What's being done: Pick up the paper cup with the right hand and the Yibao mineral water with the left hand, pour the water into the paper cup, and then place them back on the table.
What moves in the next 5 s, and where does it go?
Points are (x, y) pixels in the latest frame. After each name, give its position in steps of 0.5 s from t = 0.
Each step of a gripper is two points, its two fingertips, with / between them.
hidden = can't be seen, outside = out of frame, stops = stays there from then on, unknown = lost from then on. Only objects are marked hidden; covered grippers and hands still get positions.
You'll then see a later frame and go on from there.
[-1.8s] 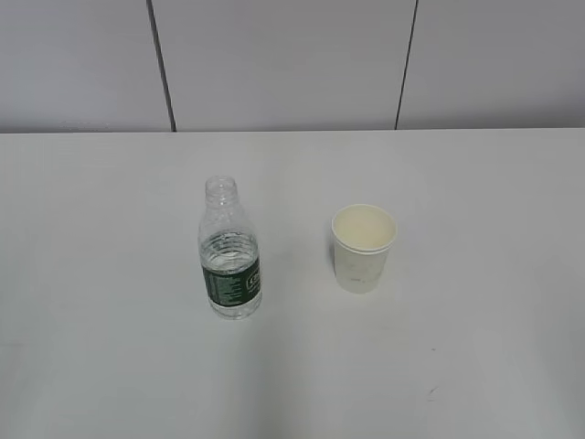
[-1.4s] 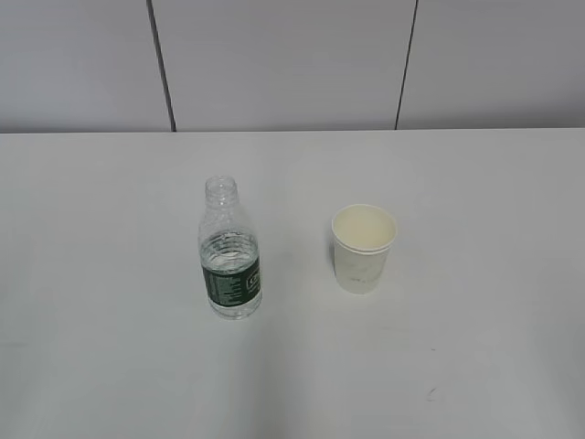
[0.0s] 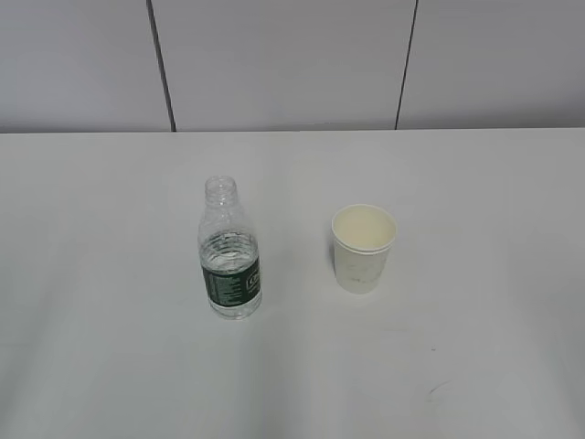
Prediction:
robot's left gripper: outside outside outside outside/(13, 174) (33, 226)/(84, 238) (79, 250)/(122, 271) (113, 253)/(152, 277) (130, 272)/(166, 296) stops
robot's right gripper: outside outside outside (532, 200)/outside (472, 255)/(515, 230) (435, 307)/(470, 282) (412, 326)/(449, 293) (394, 287)/(429, 255) (378, 289)/(410, 259) (367, 281)/(395, 251) (356, 282)/(382, 251)

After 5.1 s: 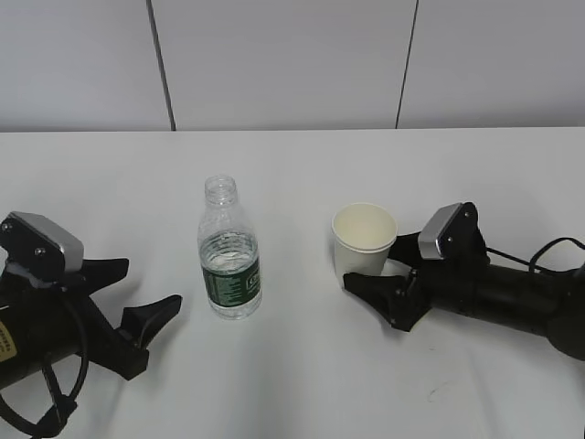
clear water bottle with green label: (229, 251) (229, 251) (229, 251) (229, 251) (229, 250) (229, 249) (222, 242) (220, 239) (217, 231) (213, 218) (212, 210)
white paper cup: (363, 247) (362, 246) (361, 246) (360, 246) (360, 246) (360, 246) (359, 248) (355, 252) (328, 272) (296, 292) (278, 300)
robot's left gripper: (134, 273)/(169, 299) (137, 275)/(172, 302) (156, 281)/(187, 312) (189, 254)/(218, 285) (212, 247)/(239, 275) (223, 246)/(249, 273) (223, 246)/(243, 265) (224, 246)/(241, 262) (219, 226)/(236, 245) (208, 209)/(225, 234) (206, 181)/(220, 211)
robot's right gripper: (349, 280)/(374, 247) (341, 269)/(365, 241) (342, 267)/(363, 242) (342, 268)/(363, 243) (342, 268)/(363, 243) (342, 268)/(363, 243) (341, 270)/(361, 245) (337, 275)/(356, 249) (321, 293)/(334, 263) (270, 334)/(278, 294) (253, 329)/(264, 290)

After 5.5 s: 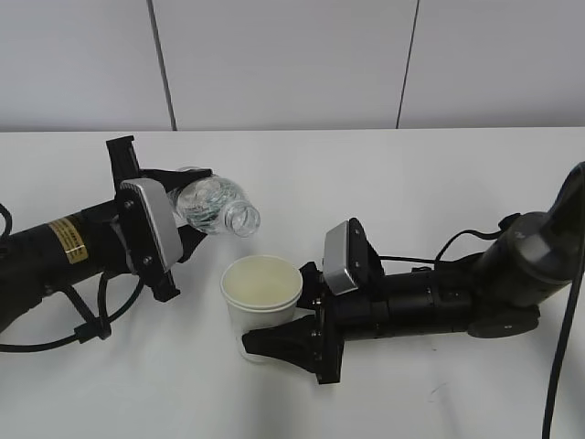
clear water bottle with green label: (210, 203) (208, 204) (207, 206) (208, 208) (208, 203) (210, 205) (210, 205) (212, 201) (207, 183) (210, 207) (216, 240)
white paper cup: (261, 307) (261, 312) (261, 316) (261, 316) (261, 316) (261, 316) (261, 316) (261, 316) (261, 313) (288, 292) (319, 267)
robot's left gripper: (209, 179)/(218, 211) (210, 178)/(215, 209) (207, 175)/(209, 204) (209, 177)/(209, 205) (211, 172)/(210, 199) (213, 173)/(213, 200) (214, 173)/(213, 200) (213, 174)/(218, 204) (206, 178)/(225, 201) (214, 219)/(231, 239) (220, 242)/(235, 265)
robot's right gripper: (250, 336)/(260, 297) (250, 348)/(258, 307) (250, 348)/(258, 307) (250, 346)/(258, 305) (250, 346)/(258, 305) (251, 346)/(258, 305) (251, 346)/(259, 306) (252, 347)/(259, 305) (252, 346)/(259, 303) (277, 312)/(287, 275) (316, 282)/(329, 251)

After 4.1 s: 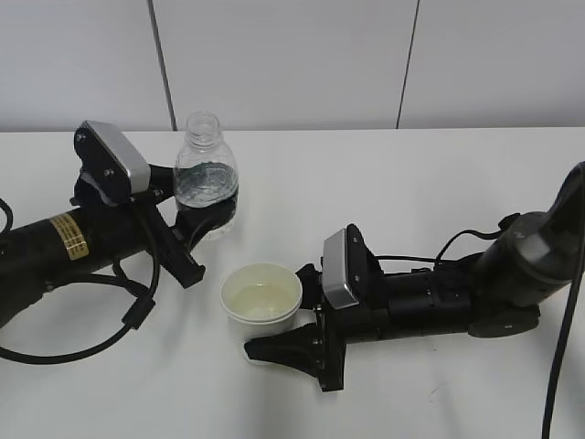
clear water bottle with green label: (206, 179) (211, 212) (216, 245) (217, 261) (208, 249) (208, 248) (216, 241) stops
white paper cup: (261, 313) (292, 288) (324, 263) (342, 248) (343, 248) (344, 248) (344, 248) (342, 251) (341, 253) (346, 251) (348, 250)
robot's left gripper: (210, 182)/(229, 204) (212, 225)/(229, 245) (222, 248)/(237, 271) (221, 265)/(236, 286) (211, 252)/(228, 272) (211, 251)/(227, 270) (217, 244)/(236, 266) (201, 262)/(224, 289) (176, 269)/(201, 294) (165, 266)/(190, 290) (143, 252)/(170, 271)
robot's right gripper: (252, 342)/(259, 300) (285, 305)/(296, 269) (321, 277)/(334, 248) (327, 270)/(343, 243) (327, 271)/(343, 243) (327, 277)/(344, 246) (327, 278)/(344, 246) (328, 289)/(344, 256) (336, 295)/(352, 262) (360, 297)/(373, 264) (383, 284)/(399, 251)

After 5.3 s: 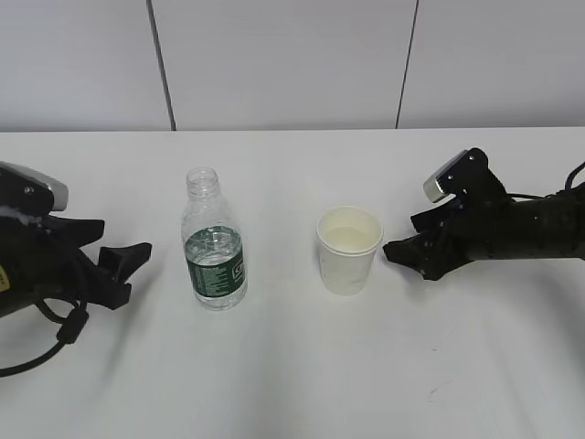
robot's left gripper: (107, 229)/(139, 246) (67, 215)/(104, 225) (40, 203)/(78, 209) (19, 221)/(60, 227) outside/(14, 271) outside outside outside stops
robot's right gripper: (393, 249)/(418, 225) (427, 225)/(461, 209) (439, 203)/(478, 195) (422, 151)/(458, 153) (419, 148)/(455, 152) (417, 148)/(453, 152) (417, 148)/(452, 153) (416, 149)/(451, 153) (415, 148)/(450, 153) (415, 148)/(450, 153) (422, 145)/(457, 146)

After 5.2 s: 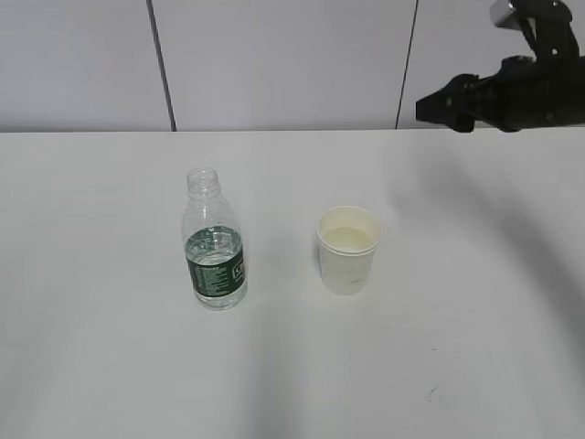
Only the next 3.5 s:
robot's right gripper: (423, 109)/(458, 108) (502, 100)/(551, 98) (556, 190)/outside outside outside outside stops

